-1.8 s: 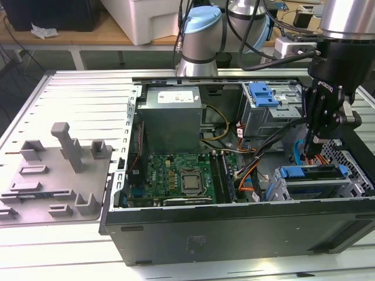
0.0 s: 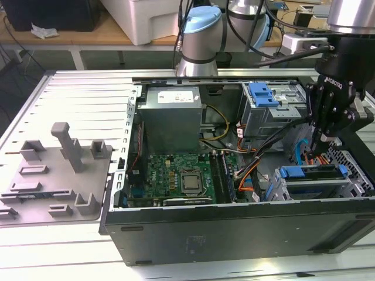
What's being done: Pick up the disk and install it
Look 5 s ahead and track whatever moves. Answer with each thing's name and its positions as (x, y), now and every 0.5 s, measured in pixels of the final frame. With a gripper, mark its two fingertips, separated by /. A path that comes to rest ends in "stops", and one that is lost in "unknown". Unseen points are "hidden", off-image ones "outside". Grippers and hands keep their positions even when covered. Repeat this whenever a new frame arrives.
gripper: (318, 150)/(320, 152) (318, 152)/(320, 154) (319, 154)/(321, 156) (319, 156)/(321, 158) (319, 156)/(321, 159) (319, 156)/(321, 159) (319, 157)/(320, 159) (318, 158)/(320, 160) stops

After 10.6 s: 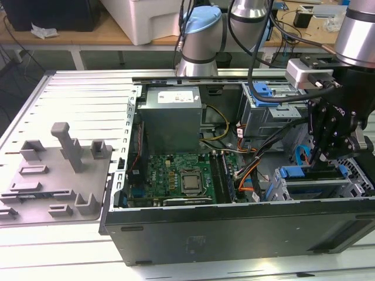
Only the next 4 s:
gripper: (316, 164)/(318, 166) (316, 164)/(318, 166) (316, 164)/(318, 166) (315, 163)/(318, 167) (314, 161)/(320, 169) (314, 154)/(319, 162) (309, 145)/(314, 153) (304, 139)/(307, 143) (302, 136)/(302, 136)

